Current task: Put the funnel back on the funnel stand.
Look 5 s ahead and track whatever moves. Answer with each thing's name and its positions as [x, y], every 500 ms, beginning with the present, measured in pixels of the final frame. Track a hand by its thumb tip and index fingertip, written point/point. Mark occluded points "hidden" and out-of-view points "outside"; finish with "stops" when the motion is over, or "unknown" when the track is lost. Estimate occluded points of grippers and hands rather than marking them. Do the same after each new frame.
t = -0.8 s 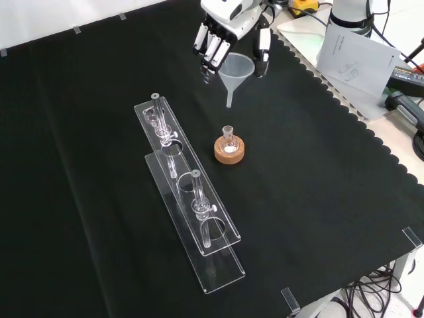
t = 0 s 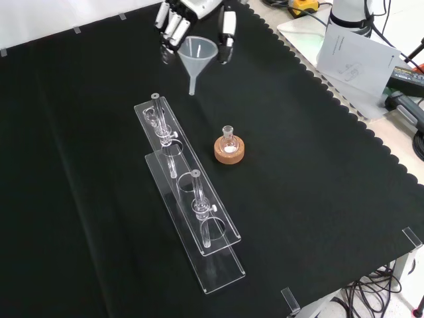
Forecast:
translucent plastic funnel: [197, 58] [178, 64] [159, 69] [140, 75] [144, 73] [148, 68] [156, 58] [158, 67] [157, 76] [155, 87] [155, 90]
five-fingered robot hand: [223, 61]/[167, 60] [205, 69]/[148, 68] [187, 76]/[130, 76] [170, 84]/[111, 83] [173, 83]/[115, 82] [177, 79]/[119, 77] [184, 68]/[127, 68] [187, 76]/[128, 76] [186, 84]/[128, 86] [184, 92]/[128, 96] [184, 95]/[129, 99]

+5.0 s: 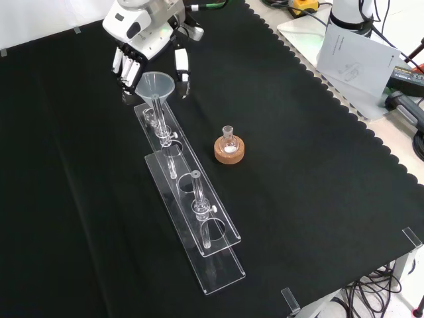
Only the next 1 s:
translucent plastic funnel: [155, 90] [151, 105] [151, 105]
five-fingered robot hand: [184, 95]/[129, 99] [186, 94]/[116, 99] [193, 78]/[122, 78]

